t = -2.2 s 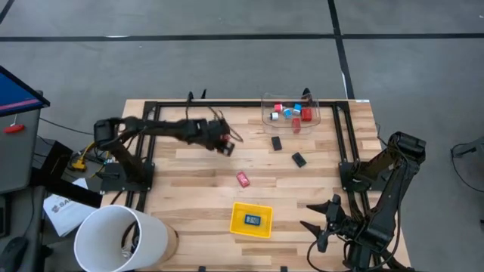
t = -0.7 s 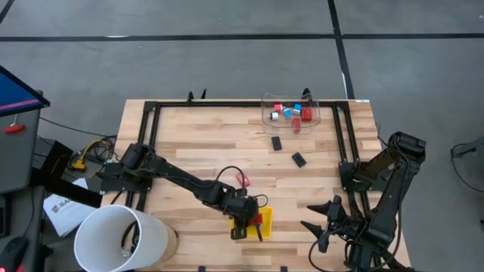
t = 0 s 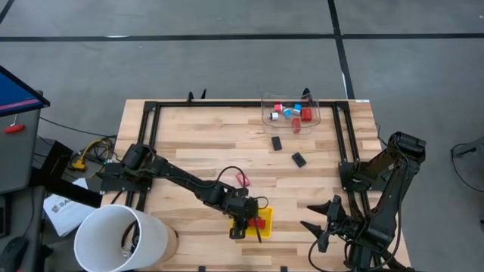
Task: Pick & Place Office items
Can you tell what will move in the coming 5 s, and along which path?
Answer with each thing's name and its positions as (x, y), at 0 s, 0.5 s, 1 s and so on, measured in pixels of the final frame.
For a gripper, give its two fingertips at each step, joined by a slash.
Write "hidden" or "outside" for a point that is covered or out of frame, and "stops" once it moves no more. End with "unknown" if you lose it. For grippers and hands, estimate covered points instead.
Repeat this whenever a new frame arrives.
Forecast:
red eraser with label: (243, 179) hidden hidden hidden hidden hidden hidden (250, 185) (256, 207) (257, 213) (257, 213)
robot's left gripper: (249, 215)/(249, 226) (244, 185)/(242, 197) (237, 167)/(229, 178) (244, 173)/(234, 181) (249, 175)/(238, 183) (249, 177)/(240, 185) (246, 179)/(241, 184) (255, 175)/(251, 181) (255, 207)/(253, 215) (255, 210)/(256, 218) (256, 210)/(255, 222)
robot's right gripper: (301, 221)/(307, 207) (301, 221)/(307, 207) (302, 221)/(308, 208) (302, 216)/(309, 204) (306, 211)/(313, 199) (307, 212)/(314, 200) (307, 213)/(314, 201) (307, 213)/(314, 200) (308, 214)/(314, 202) (308, 219)/(314, 206) (308, 220)/(313, 206)

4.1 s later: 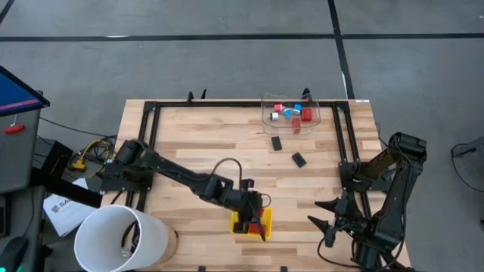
robot's left gripper: (258, 208)/(257, 216) (255, 211)/(255, 219) (256, 210)/(255, 223) (249, 203)/(248, 218) (225, 176)/(227, 191) (208, 171)/(207, 186) (200, 160)/(199, 173) (198, 158)/(197, 172) (198, 158)/(197, 172) (197, 159)/(197, 172) (195, 149)/(198, 162)
robot's right gripper: (308, 216)/(314, 203) (308, 219)/(313, 206) (308, 220)/(313, 206) (301, 203)/(311, 193) (296, 174)/(307, 168) (298, 166)/(308, 159) (297, 166)/(308, 159) (296, 162)/(306, 157) (295, 166)/(306, 160) (291, 163)/(296, 160) (273, 191)/(277, 185)

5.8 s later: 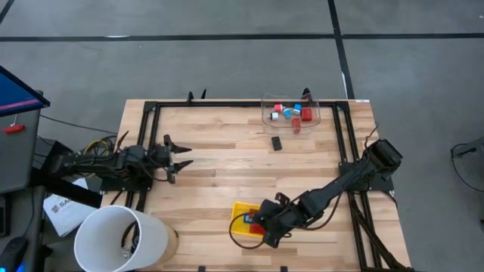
robot's right gripper: (261, 225)/(264, 218) (263, 231)/(265, 224) (259, 230)/(261, 223) (258, 227)/(263, 213) (272, 170)/(281, 163) (269, 144)/(279, 141) (270, 142)/(279, 140) (270, 144)/(280, 142) (269, 157)/(279, 154) (271, 160)/(281, 156) (273, 158)/(284, 155)

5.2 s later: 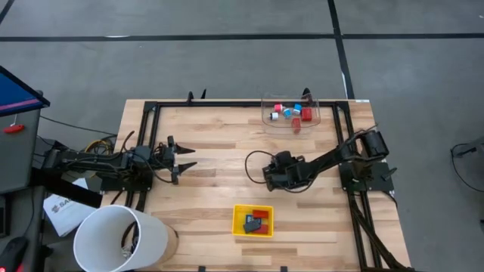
black eraser: hidden hidden (272, 197) (262, 211) (256, 222) (259, 225) (260, 227) stops
robot's right gripper: (272, 161)/(282, 159) (275, 162)/(281, 160) (270, 177)/(275, 173) (259, 216)/(261, 210) (252, 236)/(254, 229) (256, 229)/(259, 222) (255, 229)/(259, 219) (259, 218)/(264, 208) (269, 200)/(271, 189) (276, 192)/(272, 182) (295, 183)/(292, 173)

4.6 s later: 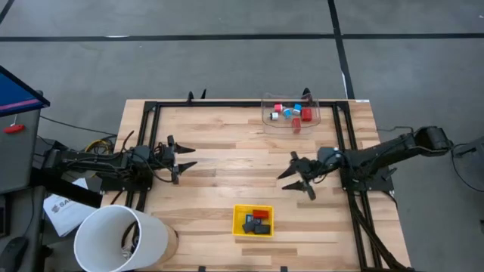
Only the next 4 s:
robot's right gripper: (280, 189)/(276, 180) (298, 182)/(294, 173) (305, 172)/(303, 162) (304, 168)/(302, 158) stops

